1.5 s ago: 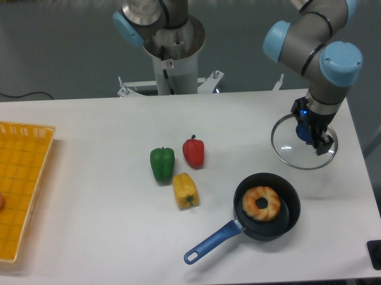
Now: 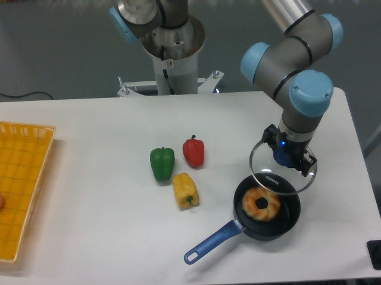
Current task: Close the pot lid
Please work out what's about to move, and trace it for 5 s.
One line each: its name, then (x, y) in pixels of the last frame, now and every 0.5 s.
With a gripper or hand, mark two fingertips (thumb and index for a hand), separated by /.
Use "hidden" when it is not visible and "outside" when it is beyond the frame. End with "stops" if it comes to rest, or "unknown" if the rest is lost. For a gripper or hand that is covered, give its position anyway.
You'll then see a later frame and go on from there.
glass lid with blue knob: (283, 166) (276, 177) (272, 188) (274, 198) (274, 204) (273, 208) (271, 208) (270, 207) stops
gripper: (288, 168)/(276, 158) (284, 176)/(269, 167) (279, 185)/(263, 178) (285, 195)/(268, 189) (285, 202)/(269, 196) (281, 205)/(265, 199) (279, 205)/(263, 198) (279, 205)/(262, 198) stops

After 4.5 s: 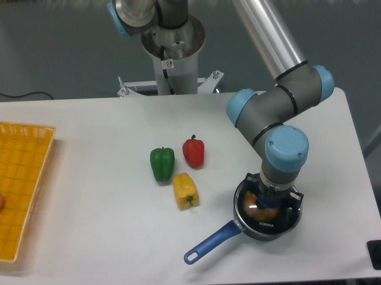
glass lid with blue knob: (268, 208) (268, 207) (270, 208) (273, 209) (274, 209) (276, 209) (272, 209) (270, 208) (270, 208) (270, 208) (259, 218)
dark pot with blue handle: (258, 212) (257, 213) (257, 213) (257, 213) (257, 213) (257, 213) (257, 213) (257, 213) (257, 213) (258, 213) (246, 223)
glazed donut: (261, 204) (261, 205) (261, 205) (261, 205) (261, 205) (261, 205) (261, 205) (261, 205) (261, 205) (261, 205) (250, 216)
human hand on the left: outside outside outside outside outside outside outside outside outside (209, 270)/(195, 251) (193, 262)/(185, 243)
gripper: (277, 205)/(261, 198) (276, 205)/(260, 199) (278, 206)/(257, 197) (281, 207)/(255, 196) (281, 207)/(255, 196) (283, 206)/(255, 195) (284, 206)/(255, 194) (285, 205)/(255, 193) (289, 204)/(257, 191) (292, 196)/(258, 183) (297, 184)/(265, 168)

